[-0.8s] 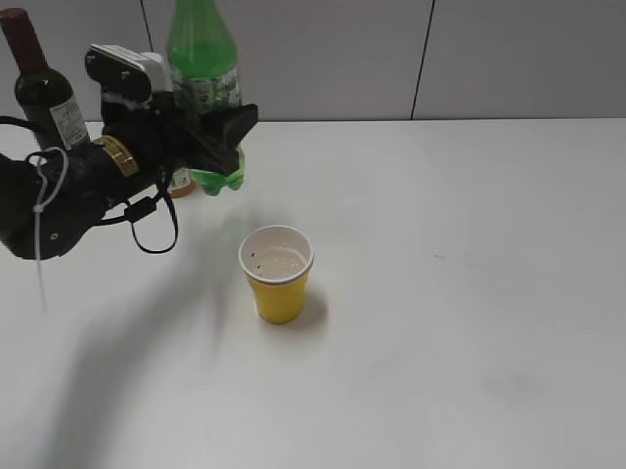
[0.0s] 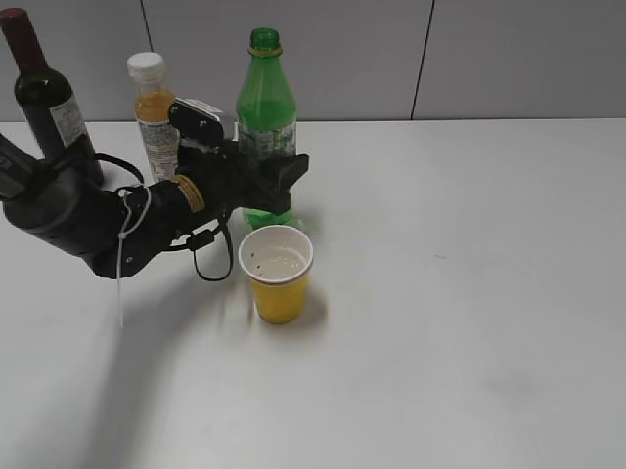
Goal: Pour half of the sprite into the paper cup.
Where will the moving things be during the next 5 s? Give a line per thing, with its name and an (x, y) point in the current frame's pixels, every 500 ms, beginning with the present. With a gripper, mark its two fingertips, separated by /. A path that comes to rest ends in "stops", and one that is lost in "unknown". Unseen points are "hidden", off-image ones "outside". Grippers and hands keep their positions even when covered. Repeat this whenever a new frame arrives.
green Sprite bottle: (267, 132) (259, 134) (247, 134) (247, 134) (247, 135) (240, 138) stops
robot's left gripper: (278, 148)/(304, 161) (271, 150)/(296, 161) (256, 142)/(295, 157) (251, 133)/(293, 150) (223, 146)/(266, 164) (164, 121)/(213, 140) (58, 98)/(118, 120) outside/(29, 124) outside outside outside

